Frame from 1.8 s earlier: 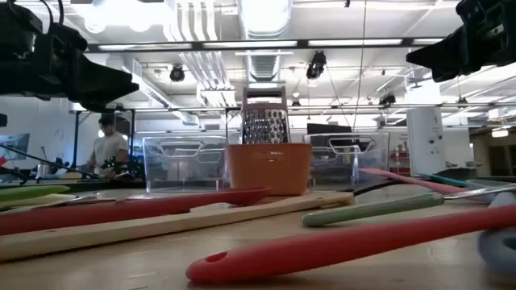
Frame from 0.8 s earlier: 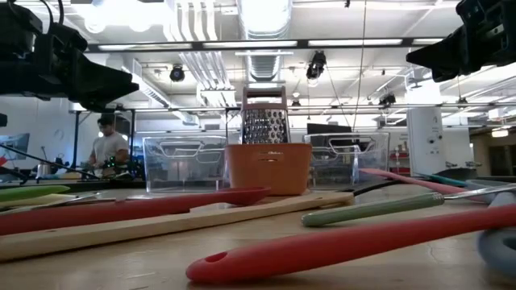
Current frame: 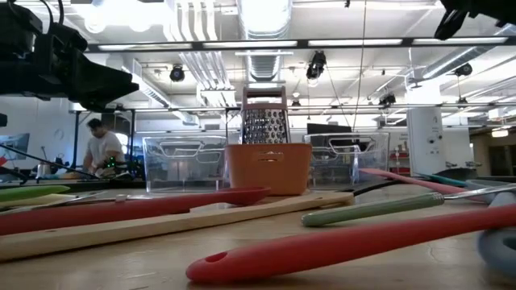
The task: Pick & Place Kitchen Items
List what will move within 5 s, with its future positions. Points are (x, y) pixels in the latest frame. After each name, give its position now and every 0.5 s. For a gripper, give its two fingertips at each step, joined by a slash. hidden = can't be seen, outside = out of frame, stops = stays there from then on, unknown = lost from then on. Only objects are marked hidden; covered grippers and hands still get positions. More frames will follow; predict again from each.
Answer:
teal silicone spatula: (453, 181) (453, 181) (453, 181) (453, 181) (453, 181) (453, 181) (453, 181) (453, 181) (453, 181) (460, 173) (460, 142)
pink silicone spatula: (431, 185) (431, 185) (431, 185) (431, 185) (431, 185) (431, 185) (431, 185) (431, 185) (431, 185) (423, 185) (418, 185)
black serving spoon: (411, 180) (411, 180) (411, 180) (411, 180) (411, 180) (411, 180) (411, 180) (411, 180) (411, 180) (398, 181) (390, 181)
robot's right gripper: outside (359, 40)/(359, 40) (397, 53)/(397, 53) (424, 76)/(424, 76) (451, 118)/(462, 120) (446, 145)/(469, 146) (440, 175)/(458, 176) (446, 187)/(464, 187) (449, 193)/(456, 193) (444, 186)/(445, 186) (433, 147)/(434, 147)

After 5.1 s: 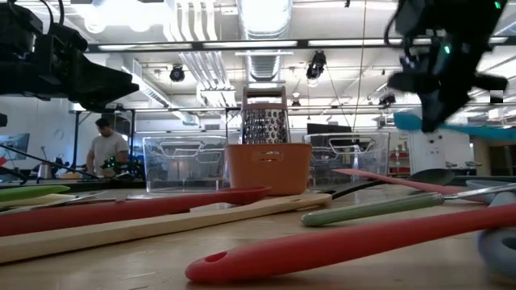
teal silicone spatula: (456, 129) (391, 52) (354, 80) (344, 116) (335, 139) (338, 147) (342, 157) (345, 165) (345, 170) (345, 173) (345, 176)
robot's right gripper: (424, 128)/(425, 128) (369, 58)/(370, 58) (337, 89)/(338, 90) (332, 135)/(333, 135) (324, 146)/(324, 146) (322, 159)/(323, 159) (331, 169)/(332, 169) (331, 174)/(332, 174) (329, 175)/(331, 175) (325, 161)/(332, 162) (326, 110)/(332, 112)

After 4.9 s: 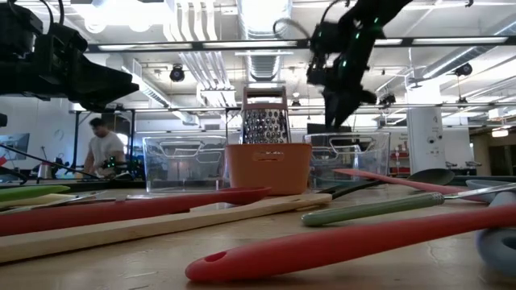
green-handled knife: (411, 204) (411, 204) (411, 204) (411, 204) (411, 204) (413, 201) (417, 194) (421, 188) (373, 95) (302, 66) (248, 73)
robot's right gripper: (327, 123)/(334, 125) (328, 65)/(329, 70) (360, 30)/(357, 39) (412, 108)/(404, 123) (435, 152)/(418, 166) (433, 169)/(413, 181) (449, 225)/(426, 222) (445, 188)/(442, 188) (356, 82)/(356, 84) (282, 75)/(284, 77) (244, 80)/(246, 82)

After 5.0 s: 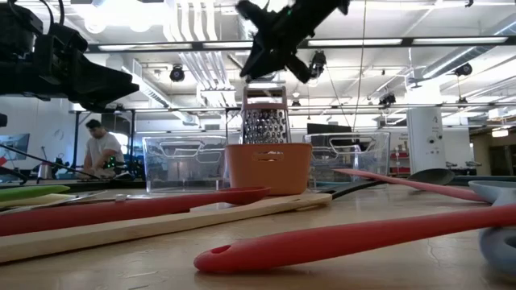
green-handled knife: (248, 73) (256, 118) (265, 138) (266, 147) hidden hidden hidden hidden hidden hidden hidden
robot's right gripper: (244, 80)/(246, 82) (251, 122)/(253, 123) (266, 139)/(268, 140) (262, 143)/(264, 144) (261, 167)/(264, 167) (260, 167)/(267, 167) (254, 136)/(262, 138) (253, 97)/(253, 97) (269, 150)/(269, 150) (259, 153)/(259, 153) (250, 143)/(250, 143)

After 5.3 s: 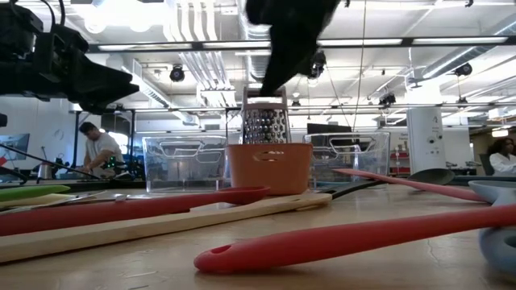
robot's left gripper: (137, 96)/(132, 88) (138, 96)/(134, 85) (139, 75)/(135, 64) (150, 63)/(145, 51) (167, 68)/(162, 52) (175, 99)/(181, 85) (194, 124)/(205, 104) (201, 146)/(214, 128) (202, 181)/(217, 168) (207, 216)/(223, 210) (208, 216)/(222, 213)
robot's right gripper: (268, 90)/(268, 90) (352, 22)/(352, 22) outside (424, 29)/(424, 29) stops

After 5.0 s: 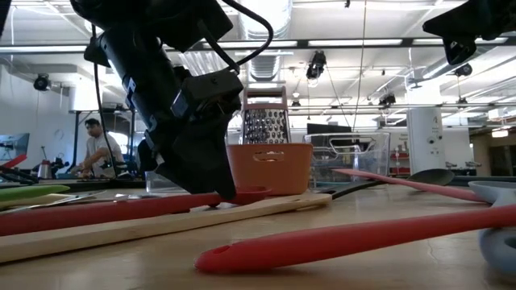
red slotted spoon: (131, 210) (140, 203) (154, 187) (188, 137) (212, 86) (213, 70) (205, 98) (201, 120) (197, 141) (194, 153) (193, 159)
light wooden slotted spatula: (165, 225) (168, 225) (171, 226) (177, 226) stops
robot's left gripper: (208, 216)/(222, 213) (213, 221)/(216, 220) (232, 201)/(235, 200) (262, 152)/(264, 149) (264, 53)/(266, 50) (227, 51)/(229, 50) (217, 96)/(219, 95) (217, 127)/(219, 126) (210, 136)/(212, 136) (207, 146)/(209, 146) (208, 152)/(210, 151)

